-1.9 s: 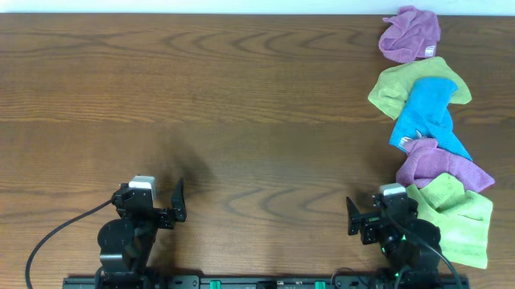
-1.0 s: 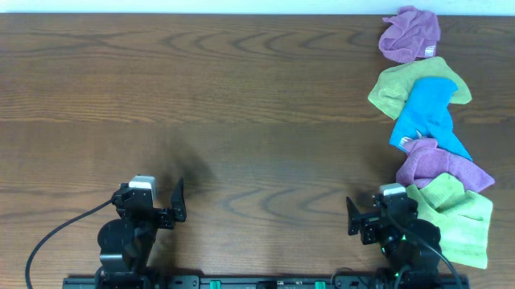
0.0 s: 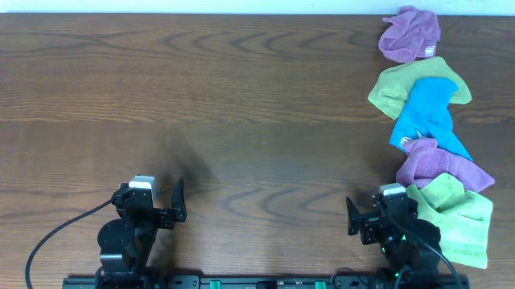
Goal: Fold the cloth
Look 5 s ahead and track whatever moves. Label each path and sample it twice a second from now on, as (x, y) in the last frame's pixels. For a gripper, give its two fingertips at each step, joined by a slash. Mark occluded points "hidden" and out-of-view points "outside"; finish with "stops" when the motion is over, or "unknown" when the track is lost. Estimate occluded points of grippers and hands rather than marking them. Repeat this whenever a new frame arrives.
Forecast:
light green cloth: (447, 220) (447, 220) (447, 220) (447, 220) (447, 220) (446, 221) (419, 195) (327, 94) (287, 93) (269, 115) (269, 115)
robot's right gripper: (349, 199)/(389, 191) (350, 191)/(391, 182) (384, 147)/(423, 161) (386, 184)/(421, 204) (405, 190)/(434, 204) (413, 203)/(421, 207) (393, 156)/(393, 156) (351, 28)/(351, 28) (316, 36)/(316, 36) (242, 107)/(274, 89) (259, 82)/(283, 73)

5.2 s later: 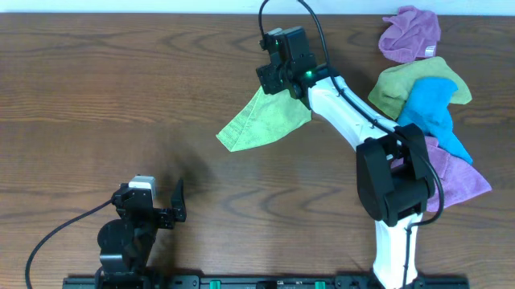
light green cloth: (269, 115) (269, 113) (269, 106) (269, 118) (268, 133) (268, 138) (269, 135) (250, 91) (262, 74) (272, 64) (211, 174)
robot's right gripper: (261, 75)/(284, 64) (275, 93)/(283, 89) (275, 80)/(279, 78) (286, 133)/(291, 131) (256, 127)/(282, 117) (264, 110)/(287, 100) (272, 112)/(280, 107) (243, 52)/(243, 52) (247, 53)/(247, 53) (271, 40)/(271, 40) (217, 120)/(238, 92)

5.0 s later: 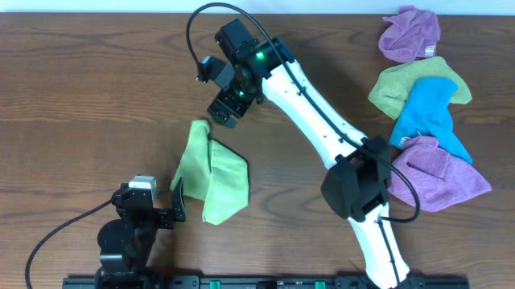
light green cloth: (211, 174) (211, 174) (211, 174) (212, 173) (267, 89) (262, 89) (233, 116) stops
robot's right gripper: (217, 120)/(238, 92) (223, 157)/(237, 139) (213, 197)/(221, 180) (225, 178)/(225, 178) (275, 46)/(275, 46) (207, 103)/(231, 78) (248, 80)/(260, 71) (262, 83)/(283, 72) (259, 64)/(278, 55) (258, 71)/(274, 65) (259, 75)/(277, 68)

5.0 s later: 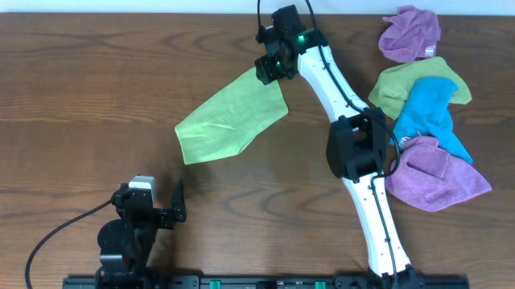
light green cloth: (233, 116) (233, 116) (233, 116) (233, 116) (233, 116) (233, 116) (243, 96) (270, 50) (251, 75) stops
robot's right gripper: (259, 75)/(277, 68) (268, 72)/(268, 72) (266, 59)/(279, 56) (263, 64)/(276, 61) (264, 71)/(276, 69) (269, 71)/(269, 71) (277, 37)/(277, 37) (241, 32)/(243, 31) (220, 72)/(244, 54) (250, 51)/(273, 41) (264, 95)/(277, 90)

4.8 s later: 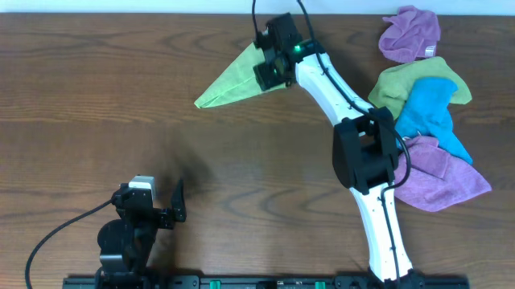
light green cloth: (251, 75) (251, 75) (249, 70) (249, 71) (249, 71) (249, 71) (255, 92) (244, 125) (242, 134) (260, 160) (266, 162)
robot's right gripper: (259, 81)/(277, 74) (261, 97)/(277, 91) (256, 74)/(270, 69) (269, 88)/(269, 88) (250, 77)/(266, 72) (261, 71)/(272, 68) (275, 98)/(277, 98) (259, 141)/(259, 141) (260, 126)/(260, 126) (280, 161)/(291, 153) (286, 142)/(303, 132)

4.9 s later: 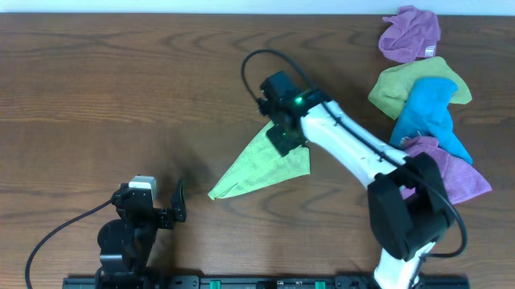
light green cloth: (266, 162) (266, 162) (268, 157) (257, 151) (249, 147) (248, 147) (248, 147) (248, 149) (246, 147) (243, 144) (283, 105)
robot's right gripper: (281, 145)/(297, 134) (288, 145)/(294, 141) (283, 123)/(283, 123) (237, 97)/(237, 97) (231, 126)/(247, 114) (258, 134)/(270, 126) (266, 134)/(279, 124) (276, 135)/(276, 135) (278, 154)/(278, 154) (260, 162)/(260, 162) (301, 43)/(301, 43)

